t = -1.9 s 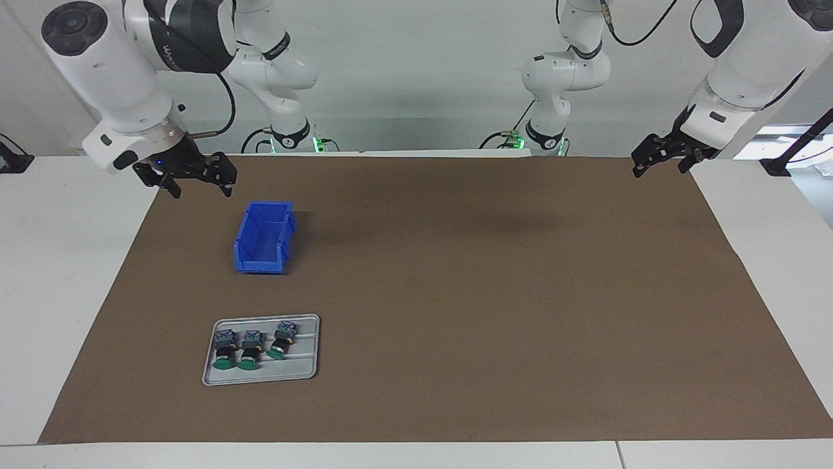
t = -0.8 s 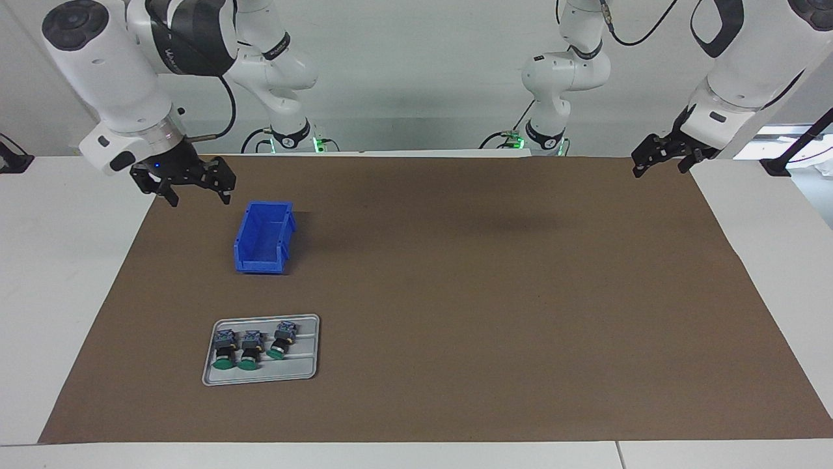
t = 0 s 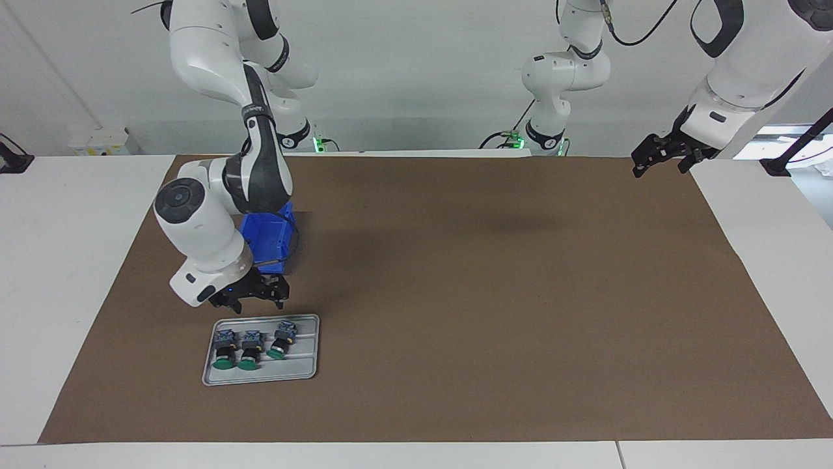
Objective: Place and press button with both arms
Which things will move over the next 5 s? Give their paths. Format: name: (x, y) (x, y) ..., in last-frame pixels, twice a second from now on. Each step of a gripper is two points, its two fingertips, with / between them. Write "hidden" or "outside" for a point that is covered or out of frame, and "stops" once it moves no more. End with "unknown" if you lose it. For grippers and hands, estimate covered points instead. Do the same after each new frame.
green push button: (282, 340) (282, 340) (282, 340) (282, 340) (287, 338) (337, 314) (388, 289) (431, 268) (447, 263) (455, 266) (458, 268)
robot's right gripper: (241, 310)/(279, 306) (262, 325)/(297, 321) (263, 333)/(297, 330) (267, 334)/(299, 333) (273, 335)/(296, 333) (274, 326)/(291, 325) (361, 290)/(378, 288) (425, 260)/(441, 257) (443, 254)/(458, 261) (451, 261)/(461, 272) (460, 261)/(470, 274)

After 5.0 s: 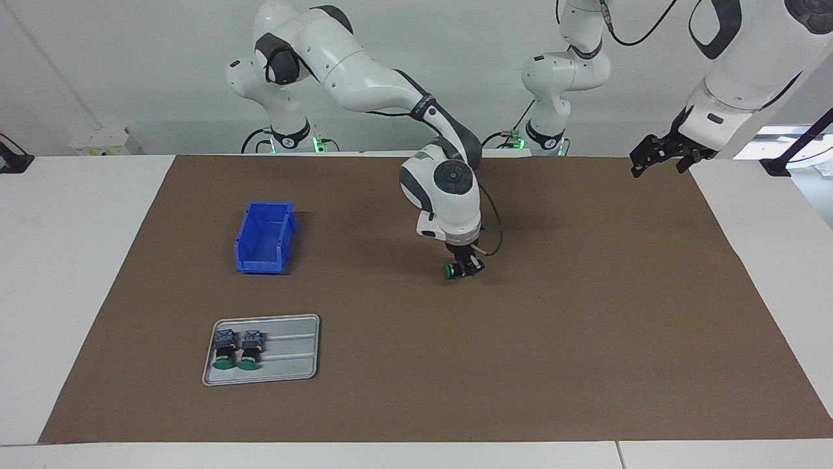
robot's left gripper: (638, 173)/(680, 168) (641, 173)/(682, 166) (640, 172)/(674, 155) (606, 183)/(616, 151) (557, 203)/(554, 170) (502, 237)/(496, 204) (468, 267)/(461, 235) (464, 285)/(453, 254) (459, 286)/(448, 256) (456, 283)/(448, 261) (454, 279)/(450, 268)
robot's right gripper: (460, 261)/(470, 274) (409, 251)/(437, 274) (243, 243)/(287, 250) (173, 198)/(222, 200) (187, 184)/(233, 185) stops

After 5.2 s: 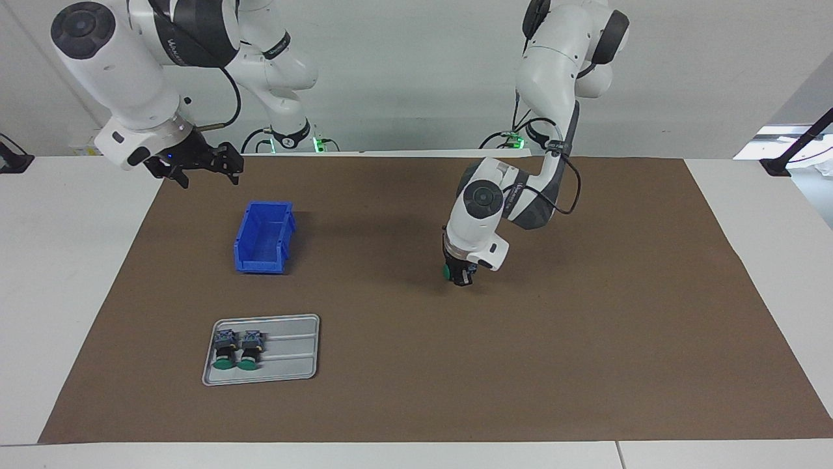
green push button: (458, 272) (441, 271) (434, 277) (437, 276) (438, 270) (438, 265) stops
robot's left gripper: (454, 278)/(450, 267) (435, 276)/(433, 264) (427, 284)/(425, 272) (432, 281)/(430, 269) (434, 275)/(430, 263) (435, 270)/(431, 260) (438, 268)/(434, 258) (439, 269)/(435, 256) (444, 272)/(437, 253) (456, 276)/(443, 249) (459, 267)/(444, 241)

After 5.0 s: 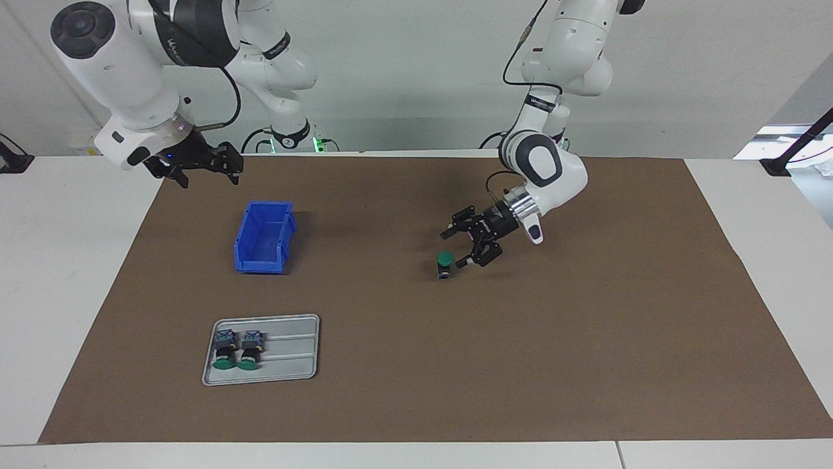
robot's left gripper: (459, 267)/(444, 240) (449, 253)/(440, 231) (448, 249)/(446, 231) (455, 252)/(456, 235) (451, 246)/(464, 233) (462, 252)/(482, 240) (453, 259)/(457, 258) (445, 259)/(447, 258) (444, 261)/(446, 260) (443, 262)/(445, 261) (453, 258)/(456, 256)

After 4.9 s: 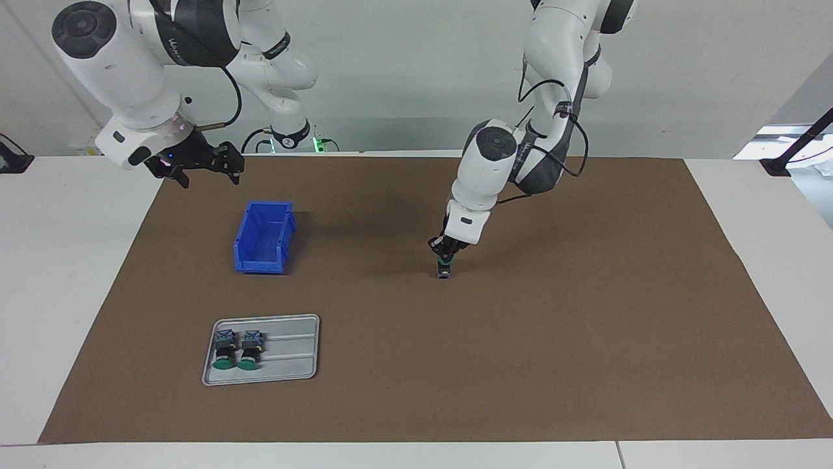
green push button: (444, 264) (444, 264) (444, 264) (444, 264) (444, 264) (444, 264) (444, 264) (444, 264) (444, 264) (410, 263) (355, 260)
robot's left gripper: (446, 260)/(449, 259) (493, 245)/(504, 240) (584, 225)/(614, 212) (648, 193)/(684, 180) (672, 179)/(711, 169) (667, 190)/(706, 180) (665, 189)/(704, 179) (658, 189)/(698, 180) (649, 189)/(690, 181) stops
robot's right gripper: (188, 183)/(235, 181) (188, 183)/(235, 181) (188, 183)/(235, 181) (188, 183)/(235, 181) (214, 192)/(260, 188) (371, 194)/(413, 197) (433, 227)/(469, 232) (429, 254)/(464, 259) (427, 266)/(461, 269) (434, 271)/(453, 272) (389, 275)/(404, 275)

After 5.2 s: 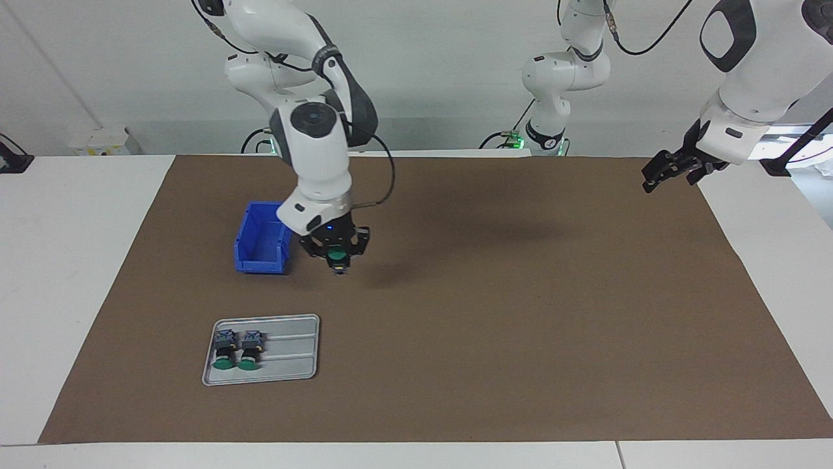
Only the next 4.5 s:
green push button: (337, 259) (263, 234) (255, 235) (253, 241) (256, 246) (260, 251) stops
robot's right gripper: (342, 268)/(357, 267) (258, 238)/(274, 237) (246, 237)/(261, 236) (250, 245)/(264, 244) (251, 246)/(265, 245) (244, 247)/(268, 244) (225, 231)/(257, 228) (172, 161)/(220, 159) stops

